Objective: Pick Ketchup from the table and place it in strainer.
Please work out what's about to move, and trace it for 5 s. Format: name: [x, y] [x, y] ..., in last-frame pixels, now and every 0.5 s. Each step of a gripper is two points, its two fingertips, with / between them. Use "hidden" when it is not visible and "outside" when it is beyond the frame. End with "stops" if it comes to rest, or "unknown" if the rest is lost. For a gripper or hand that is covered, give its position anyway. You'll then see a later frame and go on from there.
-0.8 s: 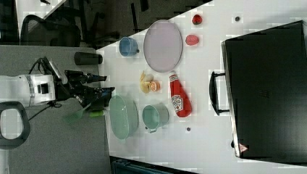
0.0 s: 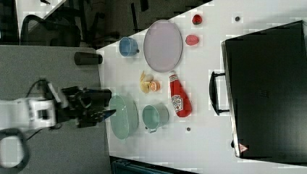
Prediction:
red ketchup bottle: [180, 96] [180, 96] [180, 96] [180, 96] [179, 94] [179, 93] [167, 92] [144, 94] [115, 103] [110, 108] [117, 111]
black two-finger gripper: [116, 111]/[106, 99] [137, 107]/[128, 99] [158, 104]/[151, 98] [180, 100]/[173, 98] [182, 99]/[177, 97] [184, 99]/[179, 97] [172, 99]/[167, 98] [149, 101]/[143, 100] [121, 111]/[115, 109] [115, 115]/[110, 114] [120, 117]/[115, 116]

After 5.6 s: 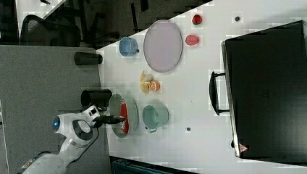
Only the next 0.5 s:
black two-finger gripper: [125, 120]/[121, 118] [102, 121]/[93, 114]

